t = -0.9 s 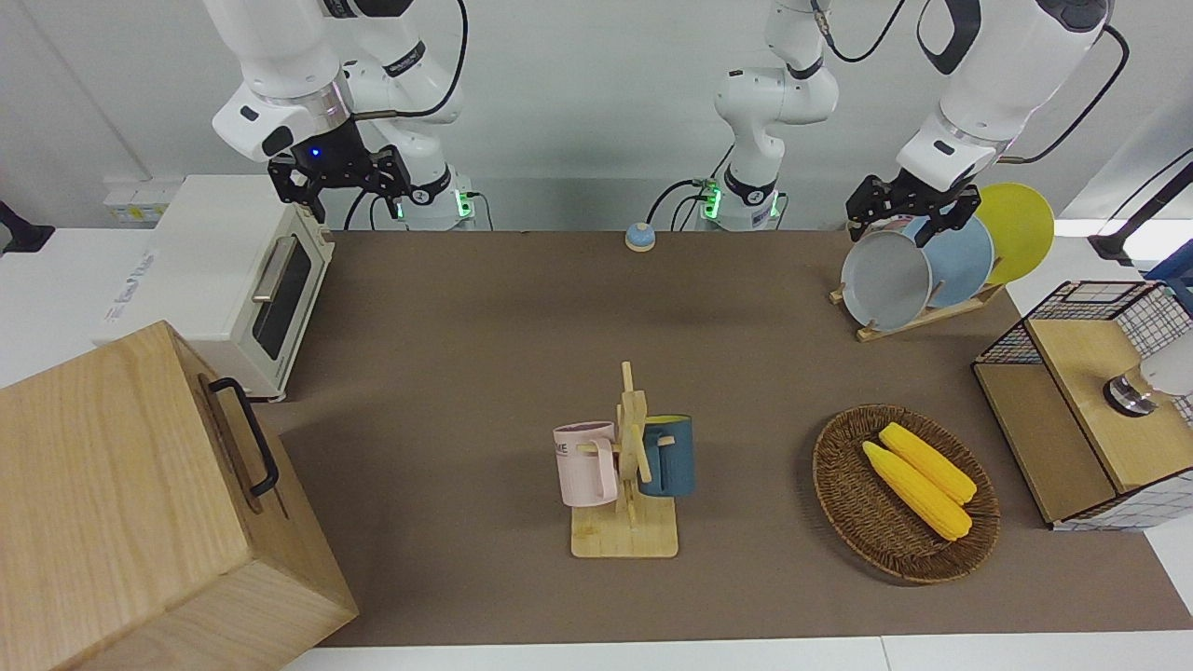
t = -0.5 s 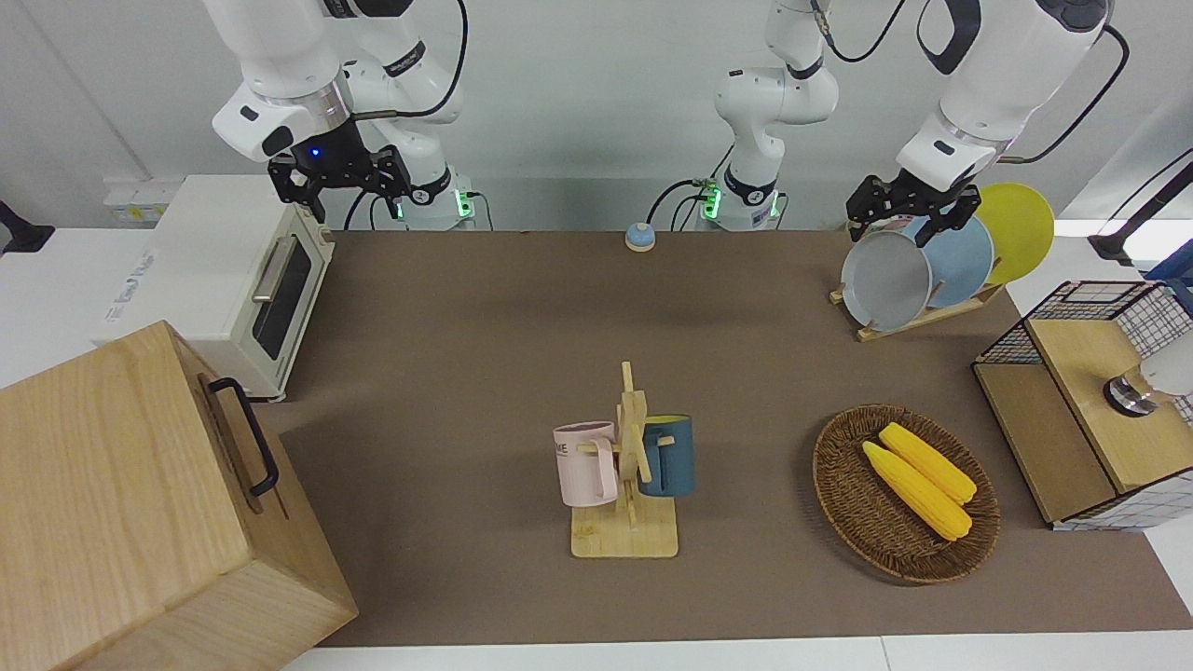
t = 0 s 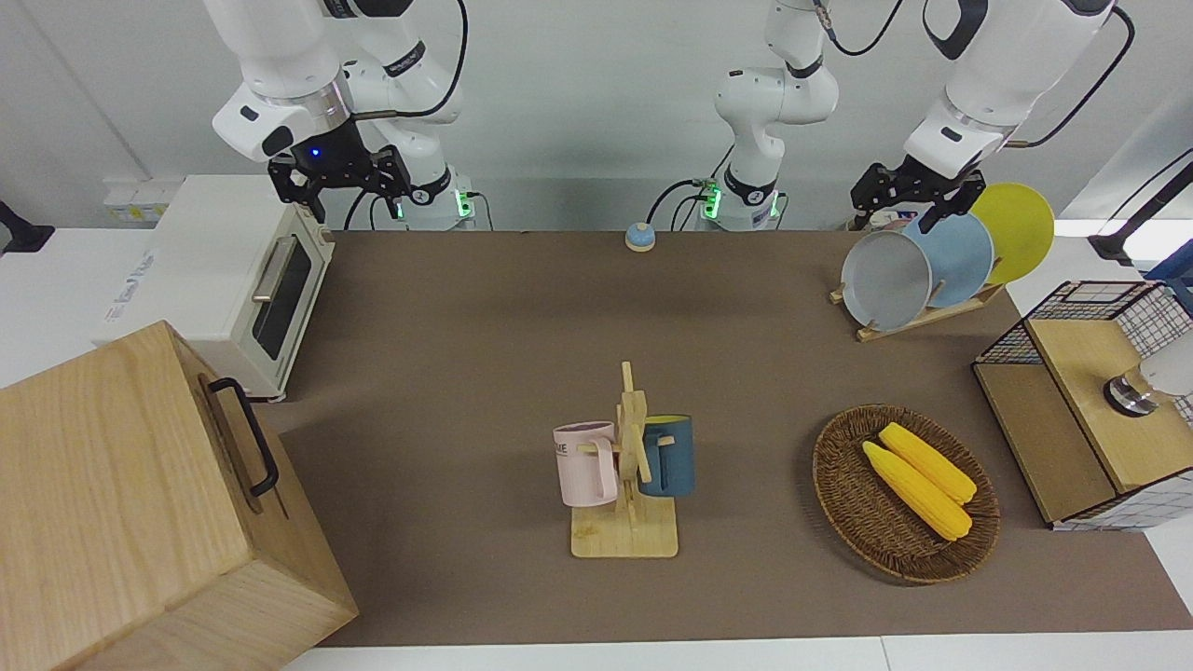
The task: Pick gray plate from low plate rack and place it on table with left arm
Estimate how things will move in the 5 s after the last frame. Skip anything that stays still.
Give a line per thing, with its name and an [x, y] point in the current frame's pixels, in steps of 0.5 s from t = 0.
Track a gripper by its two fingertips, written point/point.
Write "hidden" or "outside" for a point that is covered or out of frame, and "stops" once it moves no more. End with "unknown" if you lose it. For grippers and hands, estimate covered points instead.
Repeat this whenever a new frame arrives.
gray plate: [885, 280] [885, 280] [885, 280] [885, 280] [885, 280] [885, 280] [885, 280] [884, 278] [889, 267] [897, 251] [852, 253]
robot's left gripper: [862, 225]/[921, 228] [875, 213]/[934, 212] [898, 220]/[955, 214] [905, 241]/[958, 232] [900, 256]/[950, 246] [889, 260]/[937, 250] [900, 266]/[926, 260] [910, 263]/[916, 262] [914, 252]/[920, 251] [925, 229]/[932, 227] [891, 236]/[898, 235]

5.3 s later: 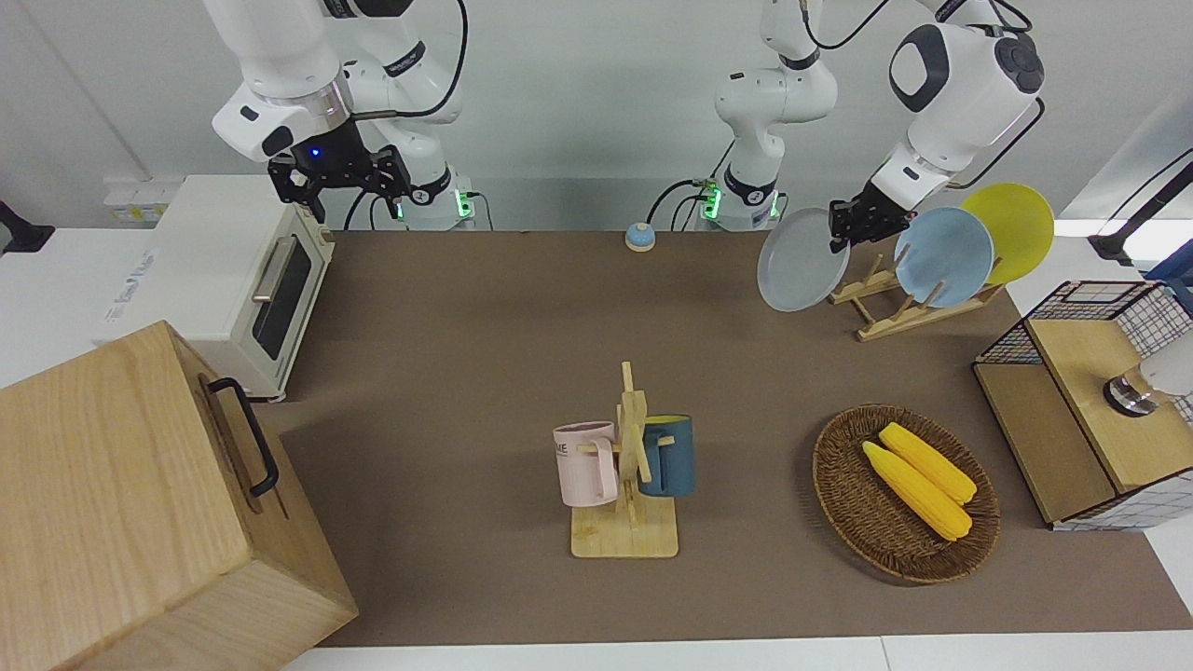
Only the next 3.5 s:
gray plate: [803, 259] [761, 270] [743, 286] [736, 300] [733, 313] stops
robot's left gripper: [836, 249]/[842, 250] [788, 261]/[794, 263] [771, 286]/[776, 288] [767, 293]/[772, 295] [765, 290]/[792, 299] [782, 289]/[820, 300] [821, 281]/[867, 292] [864, 250]/[919, 261]

